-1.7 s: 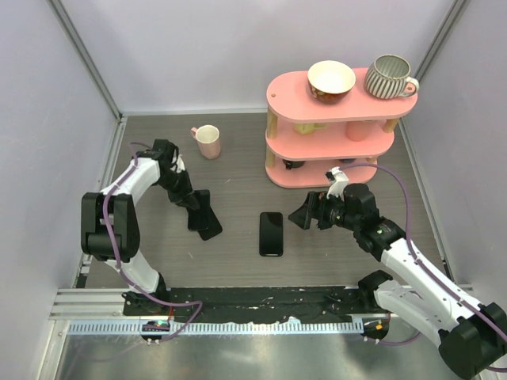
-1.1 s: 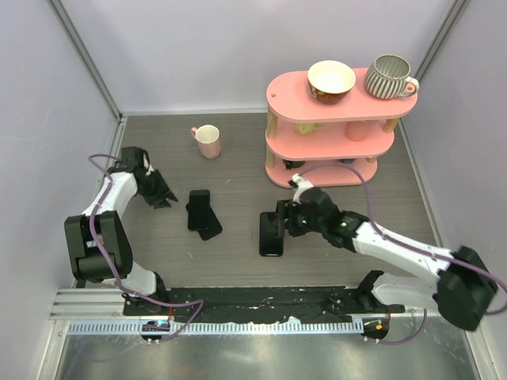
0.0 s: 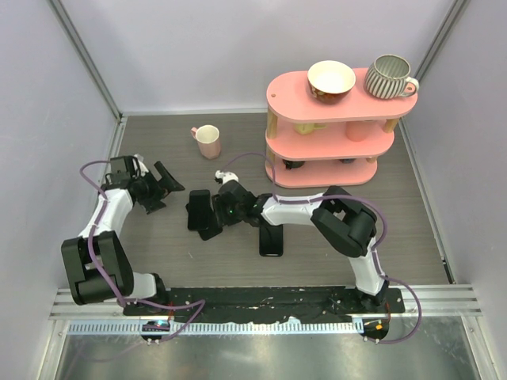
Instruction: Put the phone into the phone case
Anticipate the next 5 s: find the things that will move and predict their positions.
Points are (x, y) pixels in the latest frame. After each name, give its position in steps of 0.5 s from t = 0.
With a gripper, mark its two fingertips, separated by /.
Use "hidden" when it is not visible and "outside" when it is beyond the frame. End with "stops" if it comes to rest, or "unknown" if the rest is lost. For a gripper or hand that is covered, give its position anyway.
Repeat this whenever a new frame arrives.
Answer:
black phone: (199, 210) (209, 214) (219, 219) (226, 222) (228, 221) (231, 220) (231, 220) (232, 219) (232, 217) (233, 216) (237, 218)
black phone case: (204, 218) (214, 223) (224, 228) (231, 231) (234, 229) (237, 227) stops
robot's left gripper: (166, 204)/(183, 188) (171, 210)/(190, 195) (198, 231)/(206, 225) (209, 229)/(210, 228) (219, 231)/(220, 230) (209, 224)/(214, 221) (214, 222)/(218, 219) (216, 218)/(217, 217) stops
robot's right gripper: (215, 221)/(226, 217) (225, 219)/(225, 219) (245, 234)/(253, 233) (235, 211)/(253, 209) (230, 214)/(244, 212) (227, 215)/(244, 211) (227, 214)/(243, 208) (224, 212)/(240, 207) (232, 203)/(234, 203) (235, 204)/(237, 204) (241, 207)/(242, 207)

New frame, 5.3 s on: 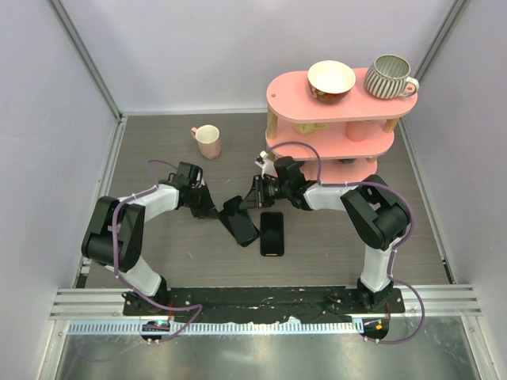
black phone: (240, 219) (242, 217) (243, 217) (241, 220) (240, 223) (237, 226) (234, 229) (239, 230) (246, 229) (250, 227) (254, 225)
black phone case: (239, 225) (240, 224) (240, 225) (240, 225) (240, 224) (237, 226) (234, 229) (239, 230) (246, 229) (250, 227) (254, 225)
robot's left gripper: (218, 216)/(218, 216) (218, 215)/(218, 215) (219, 214)/(219, 214) (220, 213)/(222, 212) (207, 203)/(211, 200) (208, 227)/(210, 225) (212, 230)/(214, 229) stops
robot's right gripper: (242, 206)/(244, 206) (245, 203)/(246, 203) (246, 203)/(247, 203) (241, 208)/(243, 208) (240, 209)/(242, 209) (237, 212)/(239, 213) (233, 216)/(237, 218) (237, 217)/(248, 220) (244, 219)/(254, 220) (239, 215)/(263, 215) (255, 214)/(270, 213)

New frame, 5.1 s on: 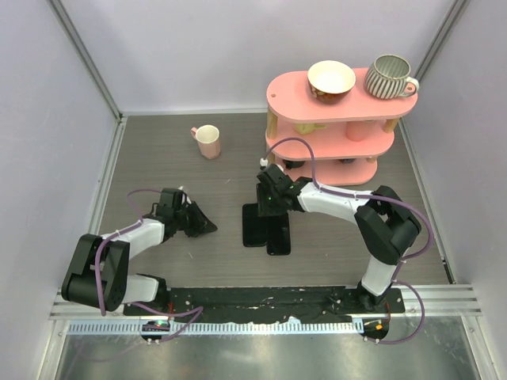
black phone: (254, 225) (254, 225) (249, 225) (241, 225) stops
black phone case: (254, 225) (254, 225) (249, 225) (241, 225) stops
robot's left gripper: (214, 228)/(216, 227) (229, 229)/(230, 228) (231, 227)/(232, 227) (225, 229)/(226, 228) (229, 232)/(230, 231) (230, 232)/(230, 231) (227, 230)/(229, 229) (218, 223)/(219, 222) (222, 228)/(223, 227) stops
robot's right gripper: (259, 214)/(268, 213) (270, 213)/(271, 213) (264, 220)/(265, 220) (254, 223)/(255, 223) (254, 222)/(256, 222) (253, 224)/(255, 224) (254, 223)/(257, 222) (242, 212)/(257, 210) (231, 225)/(252, 221) (232, 221)/(248, 221) (235, 220)/(249, 222)

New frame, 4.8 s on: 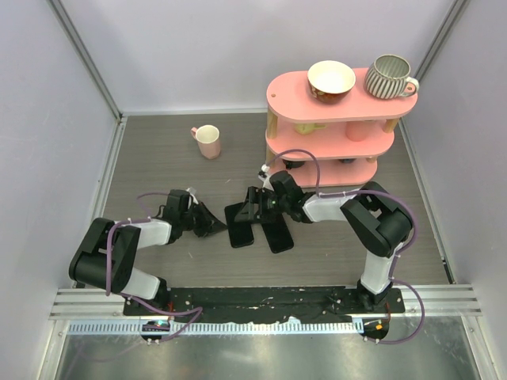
black phone: (239, 225) (238, 222) (239, 223) (238, 224) (238, 224) (238, 224) (238, 224) (239, 221) (240, 210) stops
black phone case: (239, 225) (238, 222) (239, 223) (238, 224) (238, 224) (238, 224) (238, 224) (239, 221) (240, 210) stops
robot's left gripper: (226, 227)/(227, 227) (226, 227)/(226, 227) (227, 228)/(227, 228) (226, 228)/(227, 228) (226, 229)/(227, 228) (226, 229)/(227, 228) (226, 228)/(227, 228) (215, 217)/(221, 212) (223, 207)/(229, 203) (237, 207)/(238, 206) (240, 206)/(240, 206)
robot's right gripper: (235, 220)/(249, 222) (233, 215)/(245, 219) (235, 220)/(246, 222) (235, 220)/(245, 223) (238, 222)/(243, 223) (234, 222)/(243, 224) (239, 224)/(242, 225) (243, 221)/(245, 221) (246, 212)/(247, 212) (245, 210)/(246, 210) (249, 218)/(249, 217)

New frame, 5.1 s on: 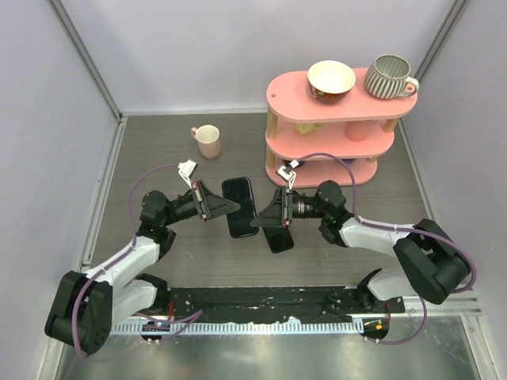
black phone: (240, 207) (241, 210) (243, 215) (246, 223) (248, 225) (249, 225) (250, 224) (251, 223) (252, 221) (249, 220) (245, 228)
black phone case: (240, 207) (241, 210) (243, 215) (246, 223) (248, 225) (249, 225) (250, 224) (251, 223) (252, 221) (249, 220) (245, 228)
robot's left gripper: (239, 205)/(239, 205) (239, 205)/(240, 205) (243, 214)/(244, 214) (247, 223)/(247, 224) (249, 222)/(249, 222) (249, 222)/(249, 222) (249, 222)/(249, 222) (250, 220)/(250, 220) (251, 219)/(252, 219) (248, 218)/(249, 217) (243, 230)/(245, 229)
robot's right gripper: (251, 223)/(250, 222) (252, 227)/(252, 227) (250, 222)/(254, 222) (251, 208)/(253, 207) (253, 206)/(256, 205) (257, 206)/(258, 206) (259, 204)/(261, 204) (258, 203)/(263, 203) (264, 203)/(265, 203) (268, 196)/(285, 196) (277, 204)/(297, 205)

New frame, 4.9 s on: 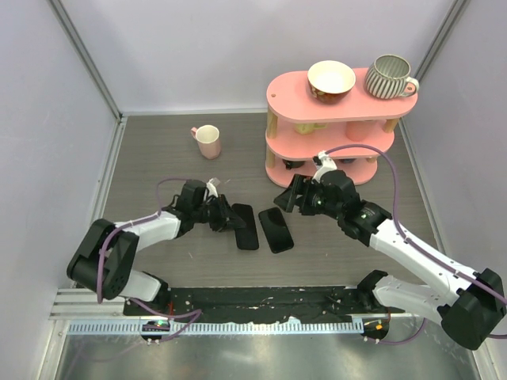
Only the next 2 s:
robot's left gripper: (244, 225)/(245, 224) (241, 232)/(245, 229) (230, 227)/(240, 223) (226, 197)/(244, 197) (223, 193)/(236, 203)
robot's right gripper: (276, 200)/(295, 201) (279, 205)/(299, 206) (288, 201)/(313, 202) (304, 191)/(332, 195) (320, 190)/(345, 193)

